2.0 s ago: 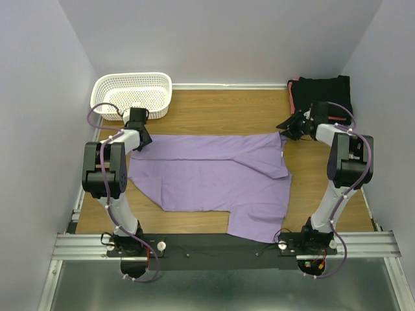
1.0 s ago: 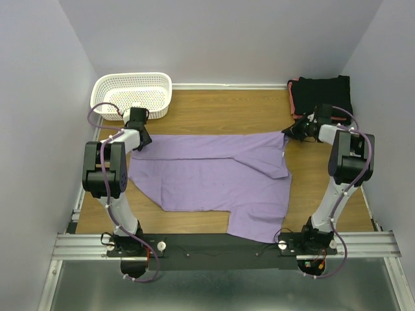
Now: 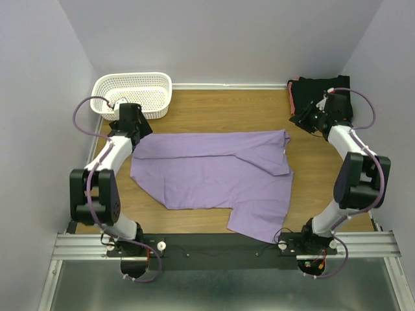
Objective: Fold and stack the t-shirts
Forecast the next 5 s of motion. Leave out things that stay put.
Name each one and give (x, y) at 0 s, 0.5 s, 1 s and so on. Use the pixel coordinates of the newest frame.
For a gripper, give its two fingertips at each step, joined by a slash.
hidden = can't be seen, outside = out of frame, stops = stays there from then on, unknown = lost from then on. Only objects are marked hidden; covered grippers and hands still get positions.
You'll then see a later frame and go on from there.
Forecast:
robot's left gripper: (129, 138)/(145, 130) (130, 147)/(148, 141) (133, 147)/(152, 142) (133, 148)/(152, 142) (147, 159)/(162, 155) (156, 176)/(165, 174) (157, 176)/(165, 174) (157, 177)/(159, 176) (146, 184)/(146, 184) (130, 191)/(130, 191) (117, 195)/(132, 183)
robot's right gripper: (290, 120)/(295, 124) (257, 144)/(264, 146) (252, 165)/(259, 164) (237, 164)/(244, 162) (215, 163)/(223, 162) (229, 162)/(239, 161) (231, 166)/(241, 164) stops

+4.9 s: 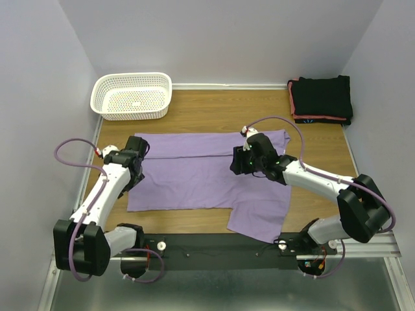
robot's left gripper: (118, 195)/(132, 184) (118, 171)/(137, 157) (126, 151)/(146, 141) (128, 146)/(147, 137) (128, 146)/(148, 137) (129, 146)/(149, 137) stops
robot's right gripper: (231, 167)/(240, 165) (240, 162)/(249, 161) (245, 162)/(251, 161) (250, 162)/(256, 161) (254, 166)/(261, 164) (262, 166)/(263, 166) (258, 145)/(258, 145) (261, 126)/(264, 124) (257, 130)/(263, 127) (249, 136)/(252, 134) (249, 140)/(253, 138)

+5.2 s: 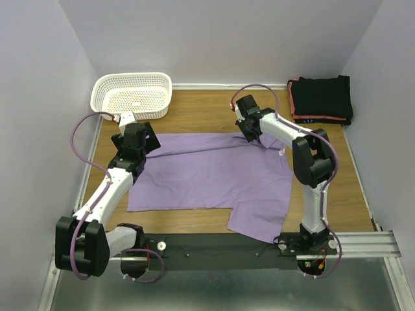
robot's left gripper: (131, 146)/(151, 138) (132, 146)/(151, 139) (132, 146)/(152, 139) (134, 147)/(153, 139) (172, 151)/(191, 151) (226, 161)/(242, 166) (236, 165)/(249, 170) (244, 167)/(245, 167) (242, 144)/(242, 144) (238, 138)/(238, 138) (237, 137)/(237, 137)
robot's right gripper: (250, 140)/(253, 138) (251, 138)/(251, 138) (247, 149)/(247, 149) (236, 168)/(237, 168) (253, 155)/(262, 155) (270, 153)/(283, 158) (273, 154)/(285, 160) (274, 155)/(285, 159) (272, 161)/(275, 162) (267, 155)/(269, 156) (268, 141)/(271, 143)

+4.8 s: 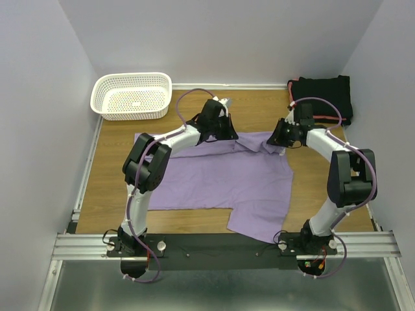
robot's right gripper: (268, 142)/(271, 143) (264, 150)/(268, 151) (259, 159)/(260, 159) (267, 135)/(268, 135) (269, 139)/(275, 140) (266, 153)/(267, 153) (267, 154)/(268, 154) (267, 142)/(269, 142) (268, 132)/(272, 132) (267, 152)/(271, 153) (265, 150)/(269, 151)

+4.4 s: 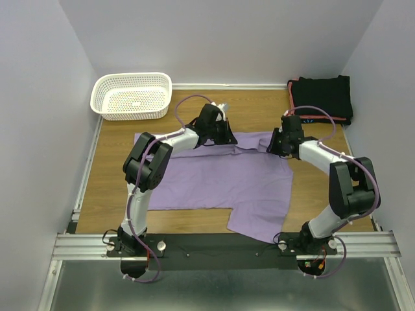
robot's left gripper: (237, 142)/(237, 142) (237, 142)/(237, 142) (237, 142)/(237, 142) (237, 143)/(237, 143) (235, 150)/(235, 150) (235, 154)/(235, 154) (234, 143)/(234, 143) (234, 143)/(234, 143) (233, 144)/(233, 144) (239, 162)/(239, 162) (240, 166)/(240, 166)
robot's right gripper: (268, 150)/(272, 151) (265, 150)/(269, 152) (266, 151)/(270, 152) (268, 151)/(268, 151) (271, 152)/(271, 152) (271, 163)/(271, 163) (271, 146)/(272, 147) (272, 145)/(272, 145) (275, 143)/(275, 143) (280, 162)/(280, 162) (286, 164)/(286, 164)

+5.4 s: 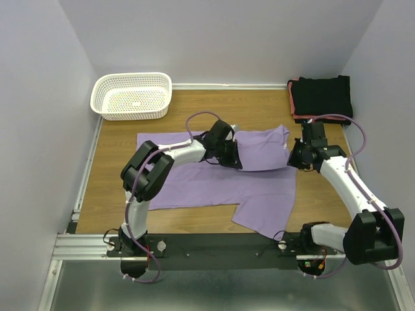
robot's left gripper: (241, 168)/(242, 168) (238, 170)/(247, 169) (181, 134)/(193, 129) (155, 143)/(166, 139) (154, 144)/(164, 139) (153, 144)/(163, 140) (151, 144)/(161, 139) (146, 139)/(161, 133) (137, 137)/(155, 131) (135, 149)/(153, 143) (135, 149)/(153, 143)
robot's right gripper: (289, 164)/(289, 164) (285, 178)/(291, 181) (290, 136)/(297, 140) (290, 126)/(293, 128) (285, 130)/(288, 132) (287, 131)/(287, 131) (292, 128)/(292, 128) (290, 123)/(295, 126) (245, 162)/(252, 161) (242, 170)/(248, 169) (243, 170)/(244, 170)

